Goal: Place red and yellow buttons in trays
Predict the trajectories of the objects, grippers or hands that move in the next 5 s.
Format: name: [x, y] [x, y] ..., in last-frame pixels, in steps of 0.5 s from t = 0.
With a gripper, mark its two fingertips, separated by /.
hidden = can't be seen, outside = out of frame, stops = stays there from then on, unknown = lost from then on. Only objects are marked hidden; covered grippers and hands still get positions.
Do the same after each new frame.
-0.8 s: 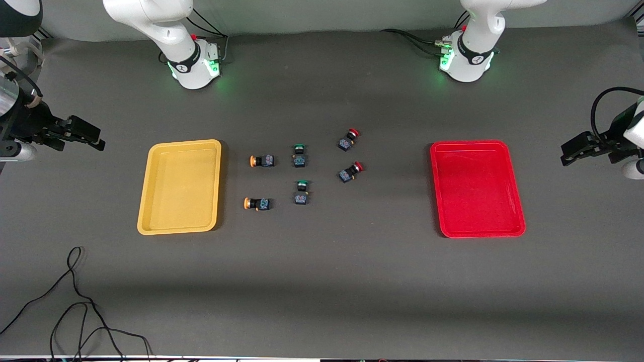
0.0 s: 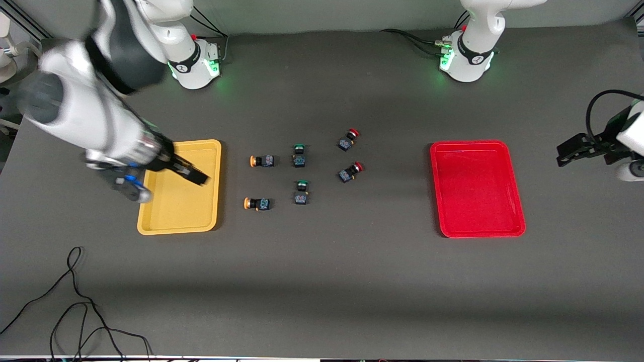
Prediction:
yellow button: [262, 161] [262, 161] [262, 161] [262, 161] [262, 162] [227, 166] [194, 167] [190, 165] hidden hidden hidden
red button: [350, 172] [350, 172] [350, 172] [350, 172] hidden [355, 170] [355, 170] [355, 171] hidden [486, 192] [485, 190]
robot's left gripper: [560, 163]/[604, 161] [503, 172]/[542, 170] [420, 176]/[455, 170] [362, 169]/[391, 164] [352, 172]/[379, 169] [339, 170]/[364, 169] [339, 170]/[358, 170] [344, 179]/[359, 178] [398, 189]/[415, 187] [479, 190]/[496, 189] [477, 181]/[494, 182]
robot's right gripper: [182, 162]/[207, 180] [247, 156]/[259, 180] [259, 145]/[268, 169] [263, 149]/[270, 172] [265, 157]/[269, 169] [231, 164]/[238, 175] [178, 165]/[187, 176] [183, 165]/[201, 184] [243, 185]/[259, 207] [252, 196]/[260, 220] [261, 194]/[267, 215]

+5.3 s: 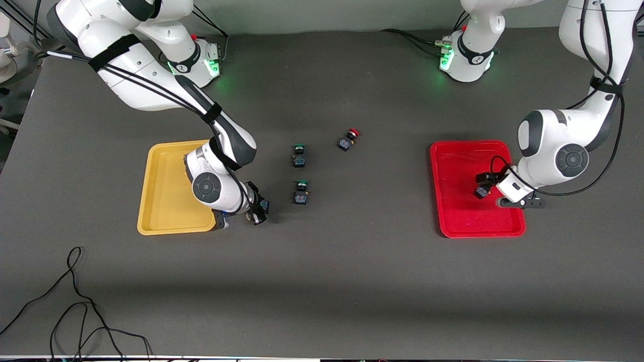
yellow button: [258, 206] [220, 207] [185, 203] [192, 204] stops
red button: [348, 140] [348, 140] [348, 140] [348, 140] [348, 140] hidden hidden hidden [455, 185] stops
robot's left gripper: [480, 182]/[506, 182] [444, 176]/[472, 173] [354, 147]/[382, 142] [327, 135]/[352, 133] [332, 137]/[354, 137] [340, 144]/[348, 144] [394, 172]/[404, 170] [460, 183]/[470, 183] [453, 179]/[463, 179] [455, 181]/[483, 181] [491, 161]/[527, 159]
robot's right gripper: [263, 201]/[266, 213] [212, 205]/[219, 216] [189, 198]/[197, 208] [184, 193]/[198, 211] [130, 180]/[152, 197] [83, 167]/[110, 179] [80, 163]/[109, 173] [82, 159]/[112, 167] [82, 157]/[113, 165] [79, 157]/[110, 165] [76, 153]/[108, 161]

